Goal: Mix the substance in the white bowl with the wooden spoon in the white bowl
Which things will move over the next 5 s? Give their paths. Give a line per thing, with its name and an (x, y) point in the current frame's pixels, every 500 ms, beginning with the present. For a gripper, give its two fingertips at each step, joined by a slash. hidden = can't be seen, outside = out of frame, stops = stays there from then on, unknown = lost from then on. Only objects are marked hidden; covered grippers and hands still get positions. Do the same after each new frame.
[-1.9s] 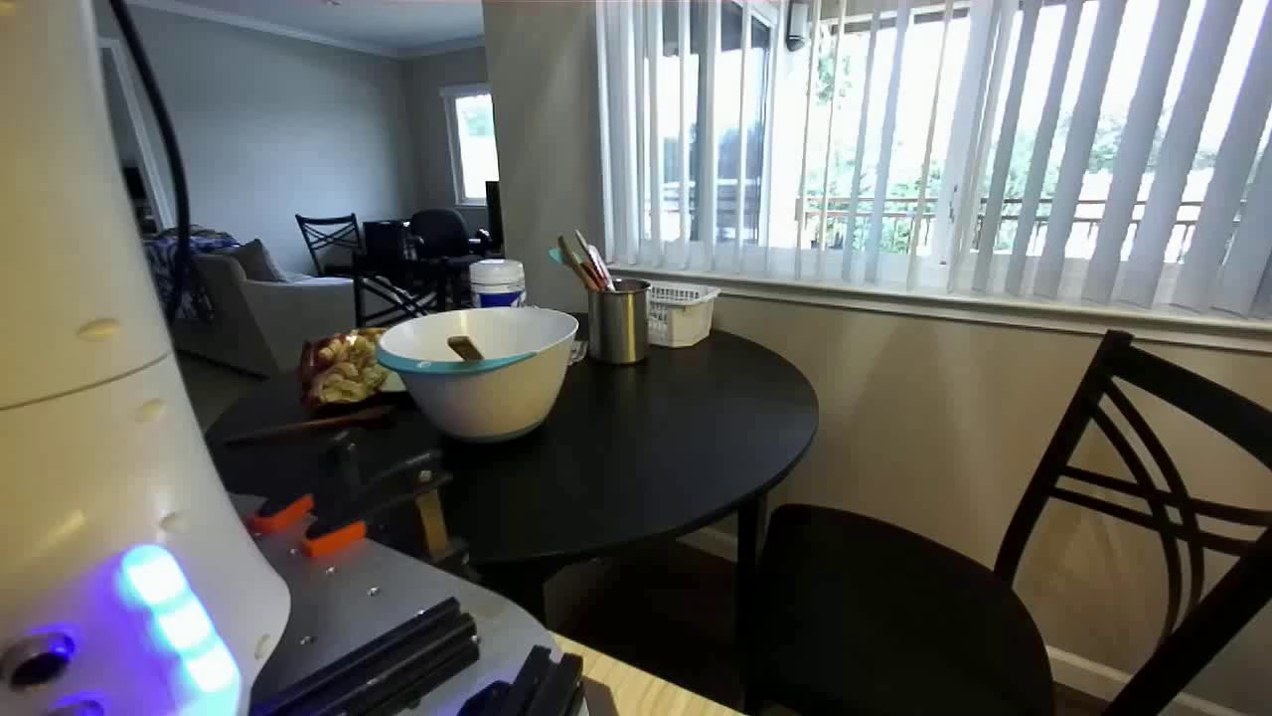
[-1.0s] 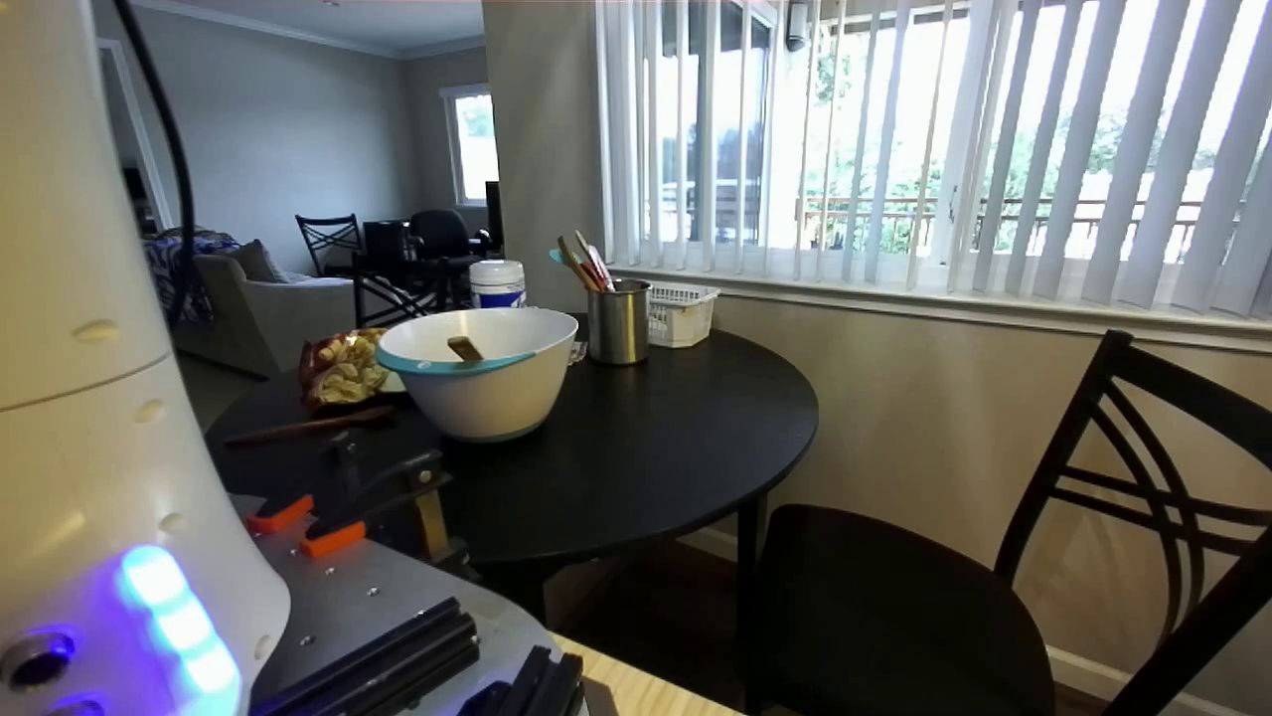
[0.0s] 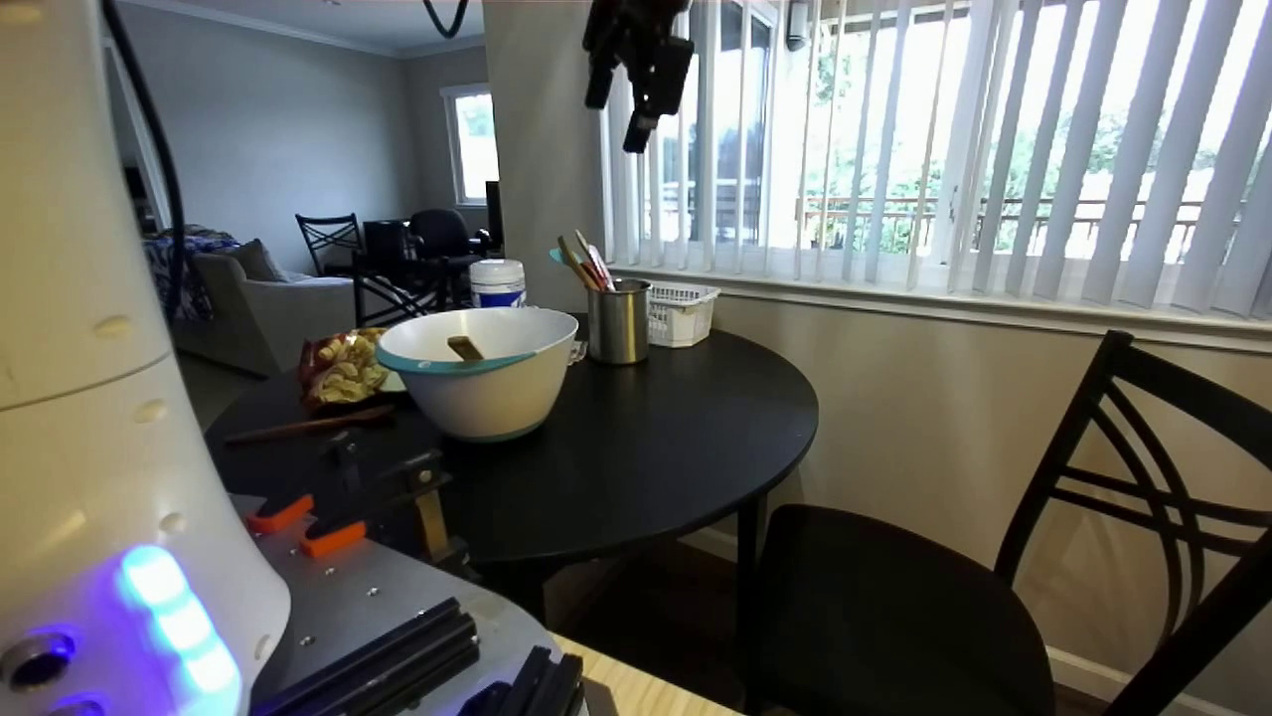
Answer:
gripper: (631, 151)/(595, 112) (626, 161)/(590, 123) (562, 215)/(547, 165) (516, 291)/(513, 236) (525, 332)/(518, 275) (528, 333)/(521, 276) (532, 331)/(526, 272) (496, 368)/(493, 302) (446, 376)/(444, 310) (432, 374)/(427, 308) (454, 360)/(444, 295)

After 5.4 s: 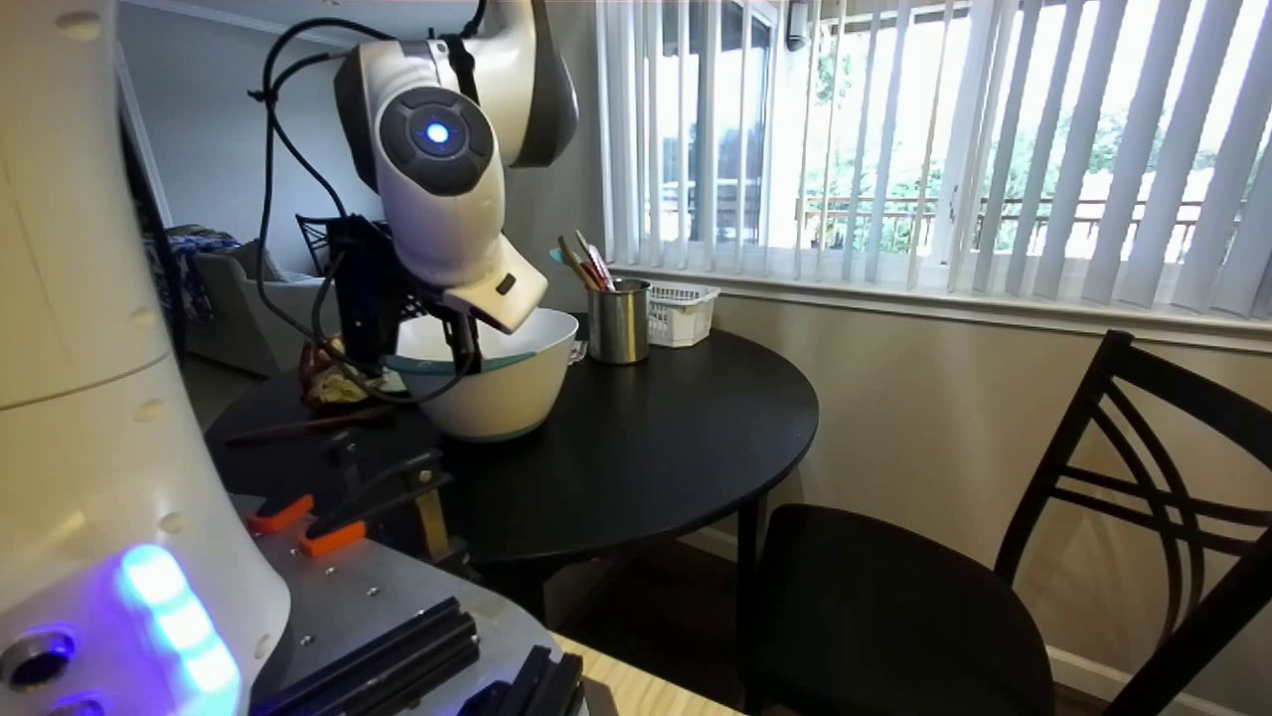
wooden slotted spoon: (495, 374) (499, 370) (504, 363) (514, 331) (489, 329) (473, 335) (489, 338) (491, 331) (487, 308) (471, 310) (471, 310)
gripper: (462, 362)/(450, 300) (461, 354)/(453, 321) (464, 336)/(462, 329) (484, 310)/(482, 303) (461, 296)/(456, 289) (456, 307)/(450, 302) (473, 309)/(466, 305) (478, 303)/(470, 300) (474, 283)/(467, 280) (458, 279)/(451, 275) (458, 279)/(451, 275)

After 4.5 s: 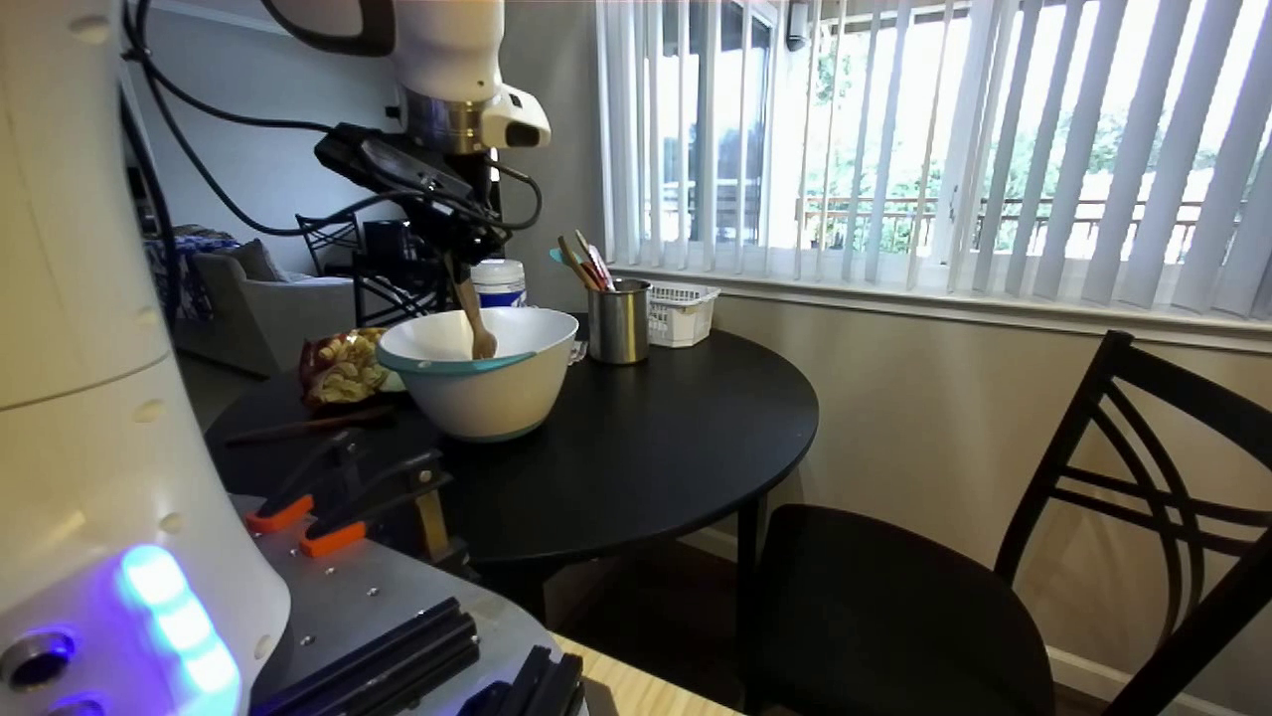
wooden slotted spoon: (471, 310) (471, 310) (491, 330) (513, 345) (531, 341) (530, 334) (529, 327) (528, 317) (525, 303) (523, 289) (529, 247)
gripper: (458, 279)/(451, 275) (458, 279)/(451, 275) (460, 311)/(452, 309) (501, 318)/(493, 318) (526, 315)/(518, 317) (531, 310)/(524, 313) (530, 298)/(524, 302) (525, 269)/(520, 274) (527, 269)/(522, 274) (521, 243)/(517, 248) (525, 170)/(523, 173)

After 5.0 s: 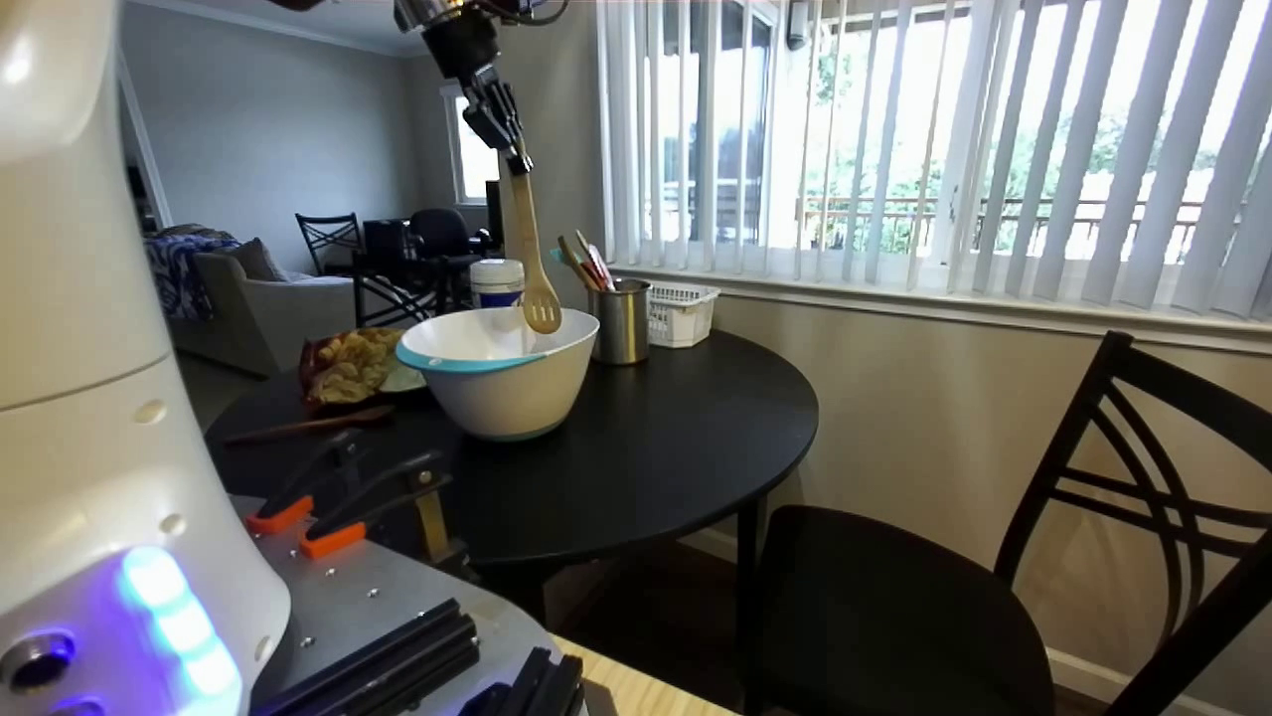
wooden slotted spoon: (529, 247) (523, 263) (517, 275) (511, 286) (511, 298) (512, 311) (513, 324) (460, 308) (437, 294) (457, 294) (491, 315)
gripper: (525, 170)/(523, 173) (518, 183)/(517, 185) (513, 234)/(513, 237) (506, 215)/(507, 217) (510, 233)/(511, 235) (511, 249)/(513, 250) (509, 249)/(510, 250) (458, 242)/(460, 243) (421, 223)/(424, 224) (446, 223)/(449, 223) (484, 251)/(488, 251)

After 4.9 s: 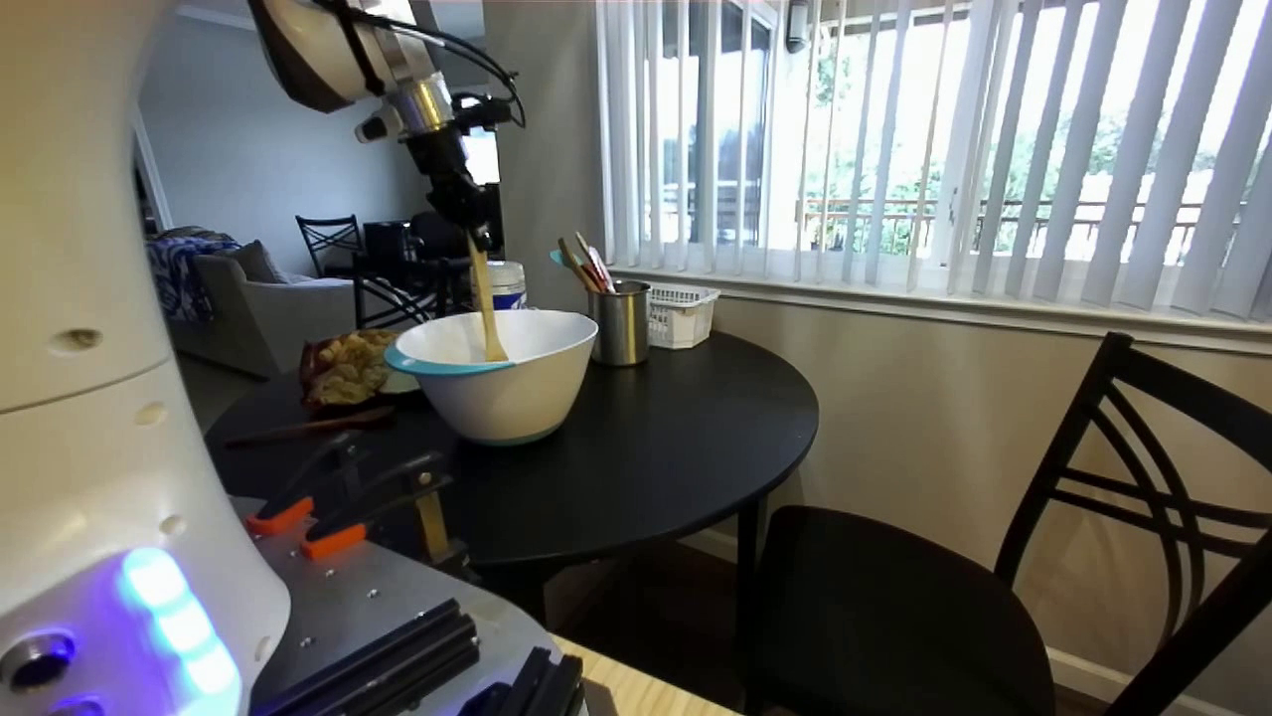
wooden slotted spoon: (487, 314) (515, 324) (499, 326) (481, 327) (464, 324) (474, 314) (508, 316) (512, 323) (487, 329) (463, 327) (466, 328)
gripper: (479, 247)/(483, 247) (507, 256)/(511, 256) (509, 260)/(513, 260) (486, 266)/(490, 266) (464, 259)/(468, 260) (469, 252)/(472, 252) (505, 245)/(507, 246) (502, 260)/(505, 259) (481, 267)/(485, 266) (455, 261)/(459, 262) (465, 260)/(469, 261)

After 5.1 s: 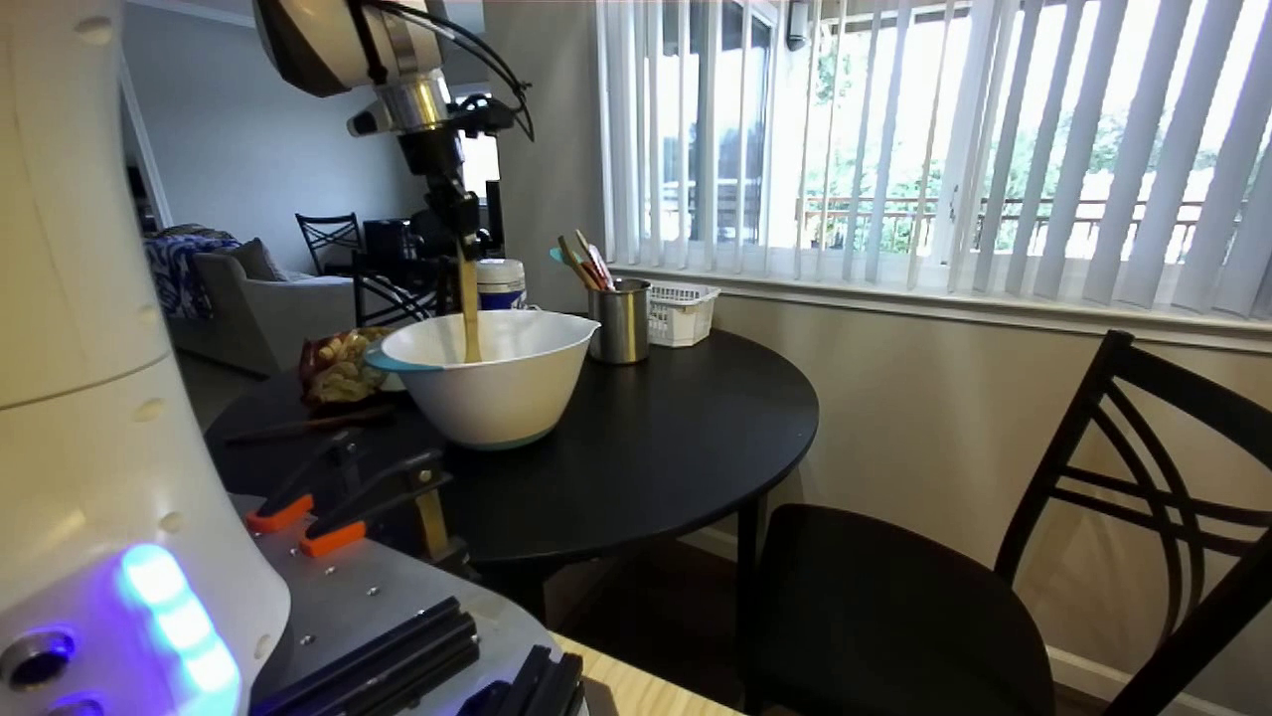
wooden slotted spoon: (471, 328) (505, 323) (505, 328) (489, 330) (474, 331) (472, 331) (500, 328) (506, 330) (483, 334) (466, 332) (473, 330)
gripper: (470, 259)/(473, 259) (496, 260)/(499, 260) (492, 266)/(495, 265) (469, 269)/(473, 269) (465, 267)/(469, 267) (470, 262)/(471, 263) (503, 259)/(504, 260) (498, 265)/(500, 264) (473, 271)/(476, 269) (464, 266)/(468, 267) (480, 266)/(481, 267)

